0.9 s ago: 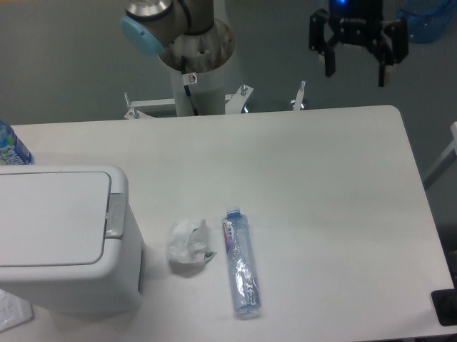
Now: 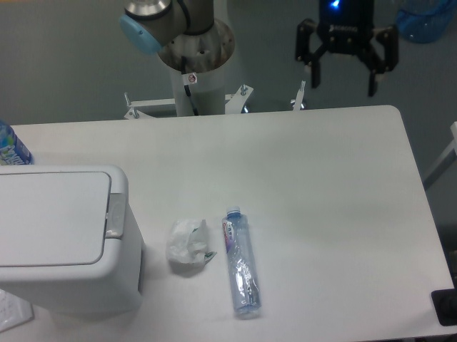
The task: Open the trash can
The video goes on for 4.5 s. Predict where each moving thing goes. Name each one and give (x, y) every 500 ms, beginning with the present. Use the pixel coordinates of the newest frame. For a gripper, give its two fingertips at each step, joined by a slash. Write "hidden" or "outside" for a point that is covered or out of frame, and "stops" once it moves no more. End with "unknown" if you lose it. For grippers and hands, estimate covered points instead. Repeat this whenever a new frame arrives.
gripper: (372, 92)/(319, 85) (331, 123)/(275, 118) (269, 164)/(213, 156) (210, 201)/(155, 191) (186, 215)/(133, 202) (177, 224)/(125, 209) (173, 227)/(121, 212) (172, 229)/(121, 213) (172, 227)/(120, 212) (219, 219)/(163, 212)

